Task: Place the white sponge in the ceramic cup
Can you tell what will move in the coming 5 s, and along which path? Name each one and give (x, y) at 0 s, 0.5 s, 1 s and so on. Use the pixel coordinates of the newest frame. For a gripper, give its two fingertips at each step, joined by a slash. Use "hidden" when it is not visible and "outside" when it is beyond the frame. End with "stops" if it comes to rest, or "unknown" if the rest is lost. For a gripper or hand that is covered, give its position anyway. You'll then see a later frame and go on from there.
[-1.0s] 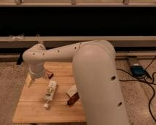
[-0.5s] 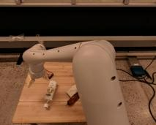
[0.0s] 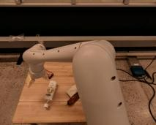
orange bowl: hidden hidden hidden hidden (93, 91) (93, 91) (93, 91) (96, 92) stops
robot's right gripper: (29, 87)/(47, 80) (29, 87)/(47, 80) (29, 87)/(47, 80) (34, 87)/(51, 81) (49, 90)/(66, 86) (58, 90)/(75, 88) (64, 89)/(79, 88) (66, 89)/(82, 89) (67, 89)/(82, 88) (69, 91)/(80, 90) (73, 90)/(75, 90)

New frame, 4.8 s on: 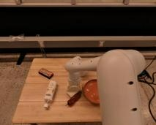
white sponge: (73, 91) (71, 90) (70, 83) (72, 75) (76, 72) (80, 68) (84, 65) (84, 64) (84, 64) (84, 64) (83, 65)
robot's right gripper: (72, 91)/(77, 90) (72, 87)/(73, 87) (71, 81)/(72, 81) (73, 74)/(74, 74) (76, 67)/(77, 67) (82, 63)/(83, 63) (87, 61)/(88, 61) (87, 61)/(88, 61) (85, 60)/(90, 60) (79, 59)/(94, 59) (78, 59)/(94, 58)

